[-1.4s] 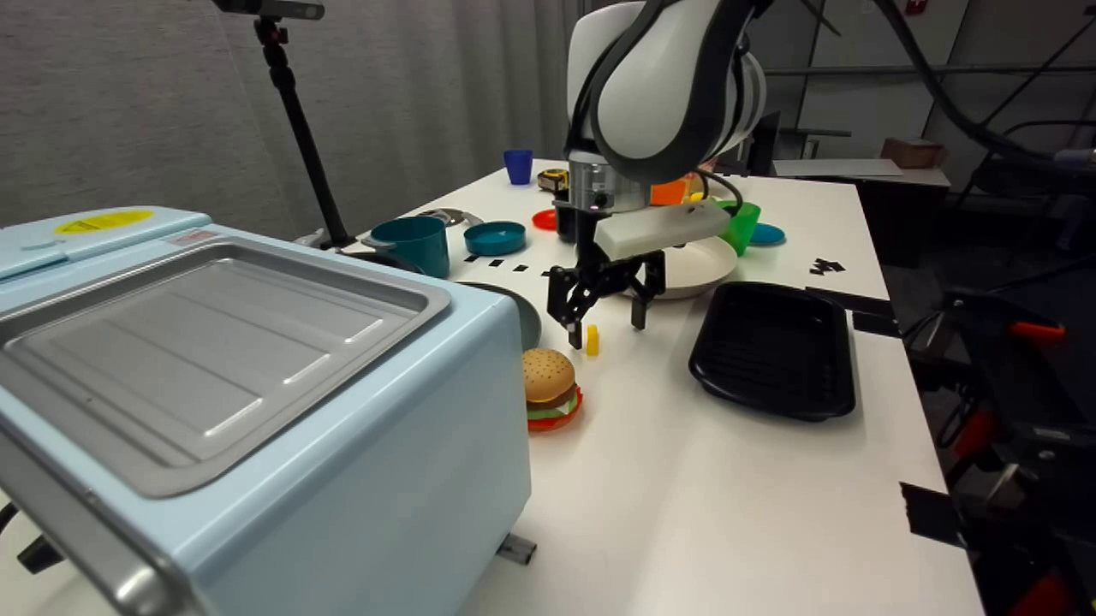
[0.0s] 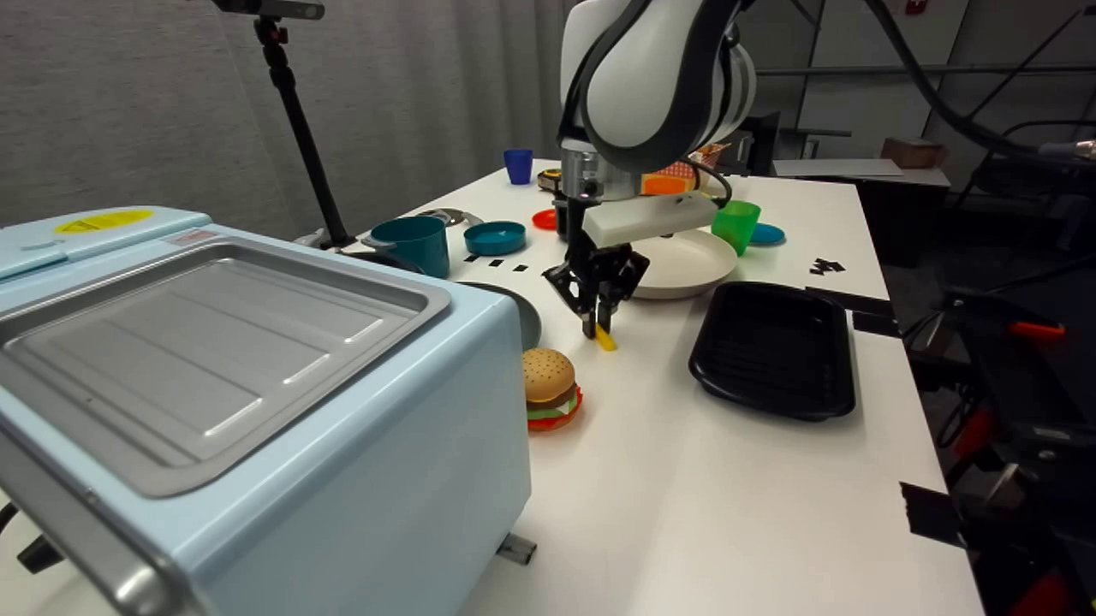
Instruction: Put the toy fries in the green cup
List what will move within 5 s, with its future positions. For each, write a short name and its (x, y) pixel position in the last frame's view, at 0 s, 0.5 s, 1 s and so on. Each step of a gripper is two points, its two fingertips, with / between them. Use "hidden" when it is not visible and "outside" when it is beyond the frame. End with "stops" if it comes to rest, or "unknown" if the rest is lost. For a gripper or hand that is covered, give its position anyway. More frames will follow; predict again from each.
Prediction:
yellow toy fry: (603, 337) (603, 337) (603, 337) (603, 337) (603, 337) (601, 337) (599, 333) (602, 310) (621, 267) (645, 237) (666, 217)
gripper: (603, 331)/(590, 335) (598, 310)/(585, 313) (620, 316)/(582, 329) (632, 320)/(578, 340) (630, 337)/(591, 354) (608, 340)/(595, 345) (605, 340)/(596, 343) (606, 315)/(598, 319) (627, 272)/(619, 274) (653, 242)/(645, 243) (671, 220)/(663, 220)

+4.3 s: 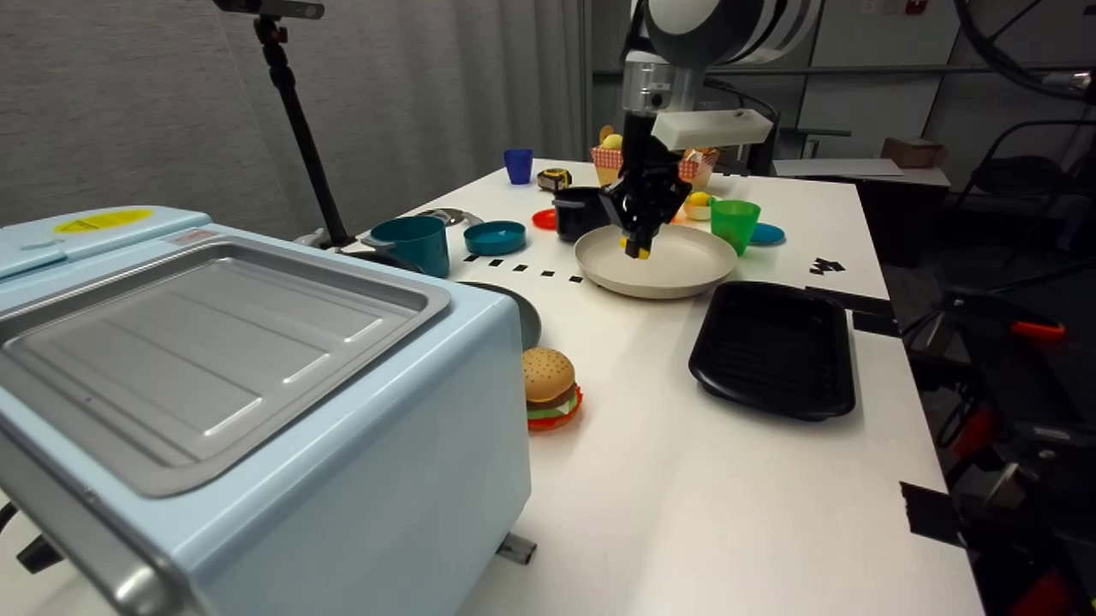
yellow toy fry: (635, 248) (656, 224) (677, 210) (696, 202) (712, 198) (724, 196) (731, 220) (733, 235) stops
gripper: (642, 254)/(633, 256) (663, 229)/(655, 230) (682, 212)/(674, 212) (701, 204)/(693, 204) (718, 199)/(710, 199) (730, 197)/(723, 196) (735, 198)/(724, 197) (757, 198)/(718, 196) (763, 191)/(714, 188) (757, 177)/(708, 173) (758, 178)/(709, 174)

